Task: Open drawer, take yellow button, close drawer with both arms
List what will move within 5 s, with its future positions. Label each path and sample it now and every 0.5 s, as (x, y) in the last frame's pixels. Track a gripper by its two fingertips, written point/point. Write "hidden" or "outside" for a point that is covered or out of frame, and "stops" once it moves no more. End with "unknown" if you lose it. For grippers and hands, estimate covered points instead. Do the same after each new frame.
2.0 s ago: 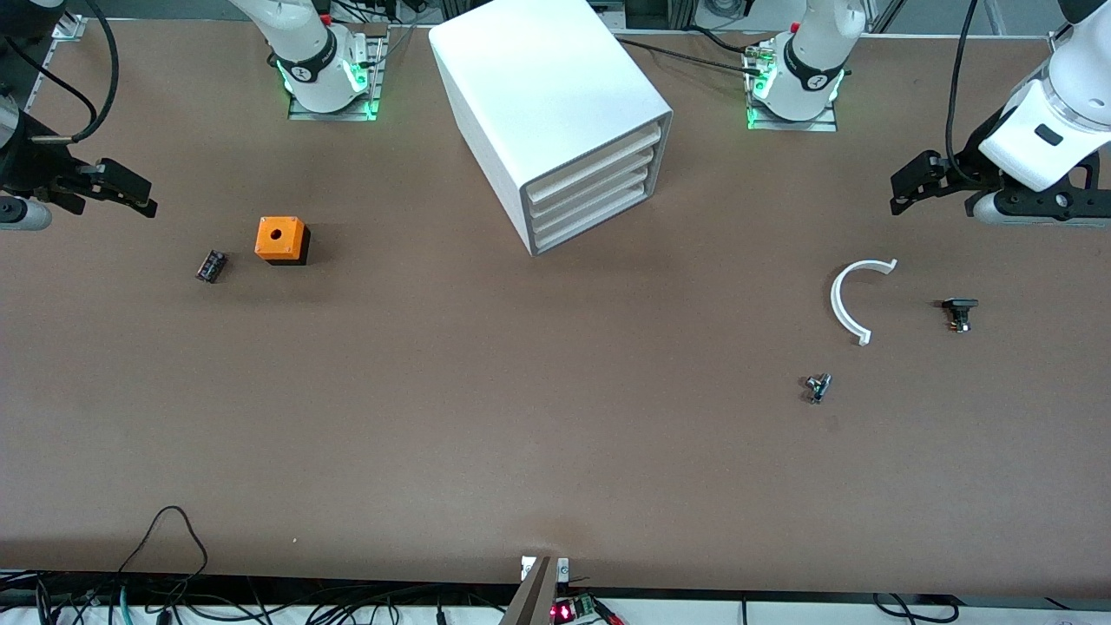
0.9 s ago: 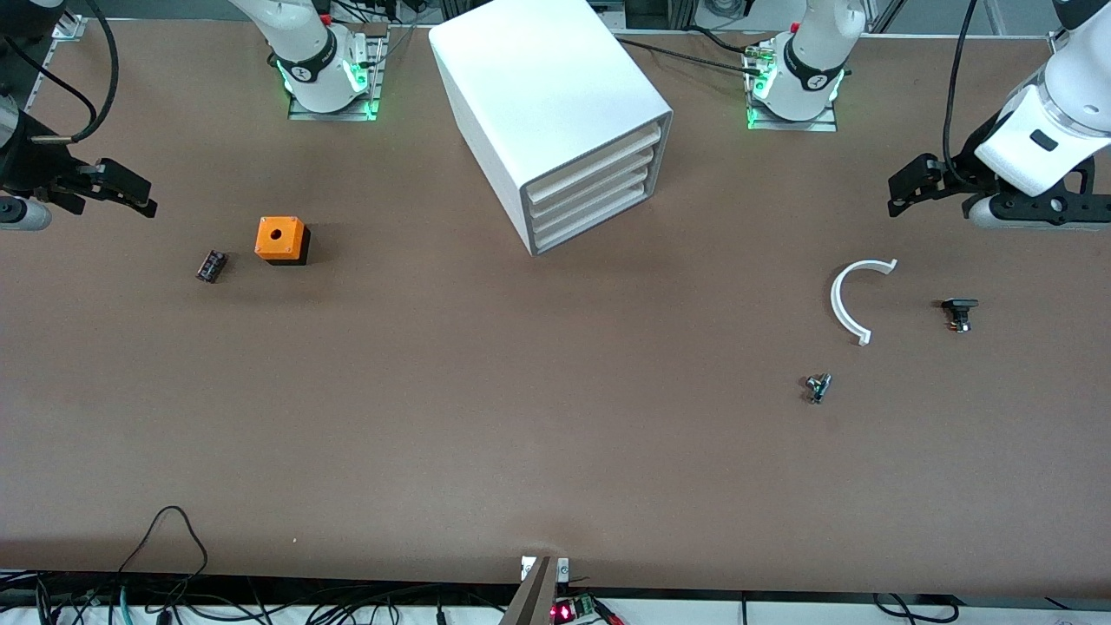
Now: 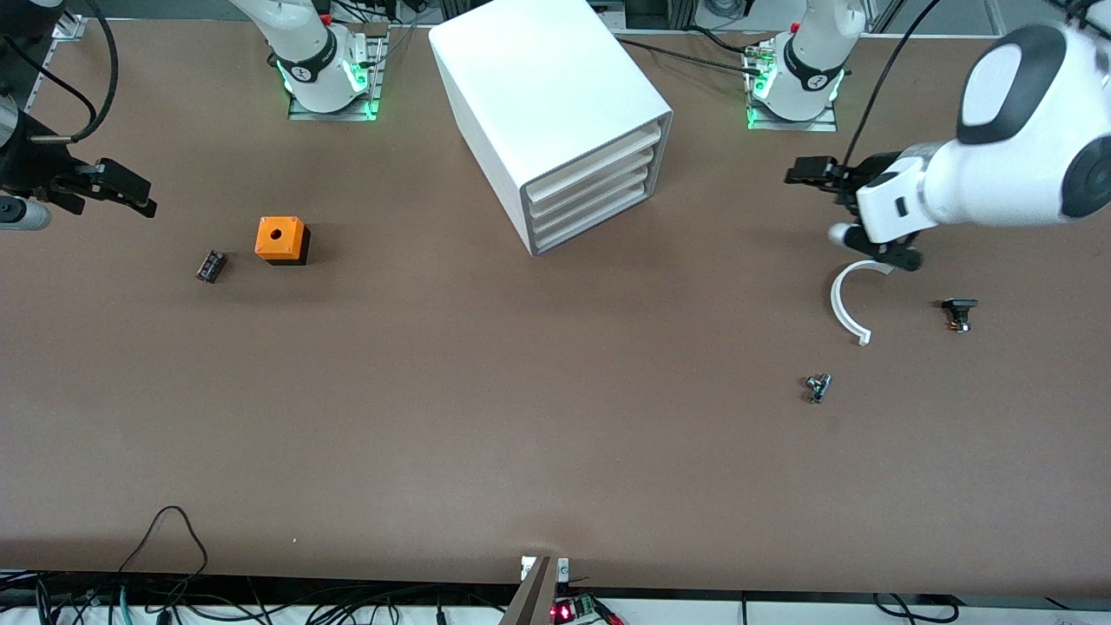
white drawer: (569, 113) (569, 113) (569, 113) (574, 121) (597, 158) (622, 200) stops
robot's left gripper: (790, 177)/(836, 196) (690, 179)/(717, 195) (619, 153)/(647, 170) (618, 150)/(630, 157) (673, 227)/(681, 230) (717, 261)/(747, 274) (853, 238)/(904, 257) (922, 209)/(991, 212) stops
robot's right gripper: (84, 208)/(150, 212) (84, 208)/(150, 212) (83, 208)/(150, 212) (83, 208)/(150, 212) (83, 208)/(149, 212) (89, 216)/(156, 218) (155, 226)/(220, 220) (299, 225)/(360, 202) (454, 251)/(494, 202) (571, 242)/(587, 188) (613, 240)/(614, 187)

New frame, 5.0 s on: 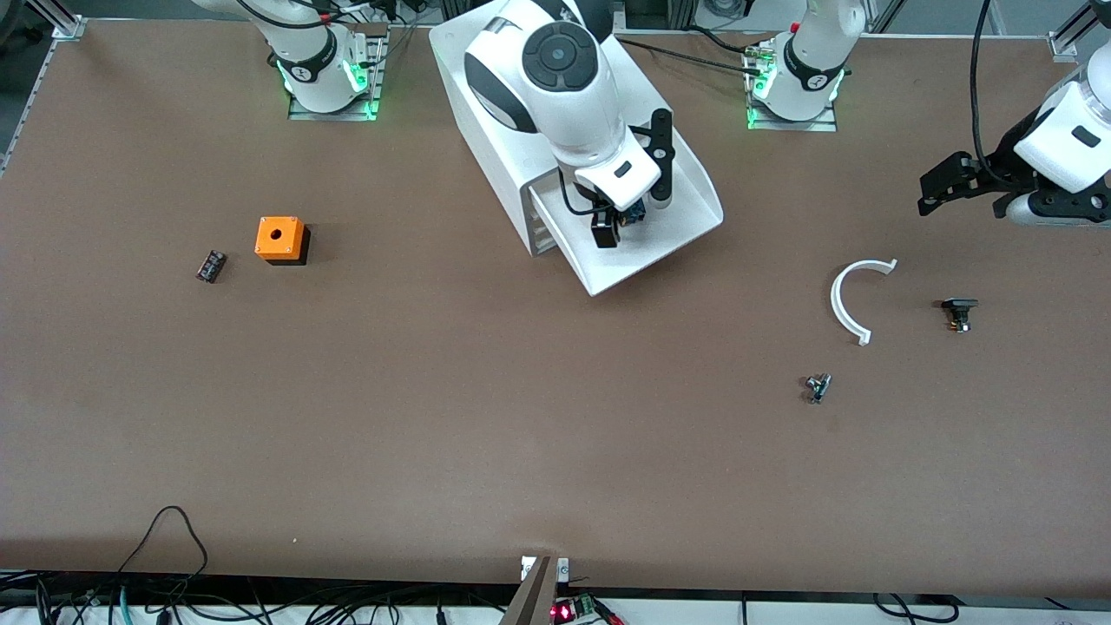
white drawer: (625, 205) (625, 205) (625, 205) (625, 205) (625, 205) (625, 205) (625, 205) (625, 205) (624, 203) (591, 150) (577, 126)
yellow button with black body: (620, 212) (620, 212) (620, 212) (620, 210) (620, 209) (621, 208) (601, 211) (506, 258) (366, 279) (317, 302) (306, 309)
robot's left gripper: (922, 210)/(991, 212) (922, 208)/(990, 210) (922, 208)/(990, 210) (922, 208)/(990, 210) (922, 208)/(990, 210) (922, 210)/(990, 212) (859, 265)/(919, 265) (738, 297)/(788, 287) (664, 273)/(709, 261) (608, 215)/(656, 213) (594, 191)/(641, 193)
robot's right gripper: (612, 240)/(614, 187) (624, 236)/(620, 186) (621, 237)/(614, 188) (620, 228)/(612, 181) (617, 222)/(613, 196) (620, 220)/(616, 197) (602, 231)/(602, 208) (505, 275)/(524, 253) (354, 300)/(381, 290) (304, 302)/(329, 300) (274, 315)/(296, 311)

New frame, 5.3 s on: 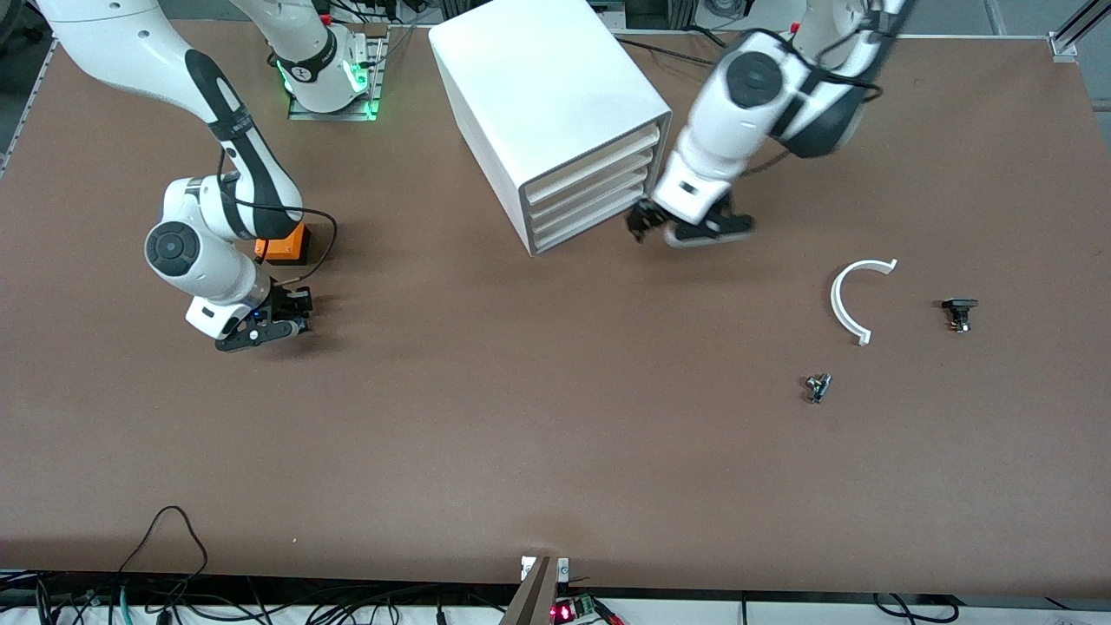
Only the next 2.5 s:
robot's left gripper: (638, 236)/(685, 230) (782, 257)/(837, 250) (897, 198)/(964, 199) (902, 191)/(975, 193) (907, 193)/(981, 201) (908, 195)/(982, 201)
robot's right gripper: (280, 319)/(301, 314) (279, 313)/(313, 307) (239, 296)/(294, 290) (180, 249)/(248, 255) (46, 237)/(118, 250) (3, 224)/(79, 234)

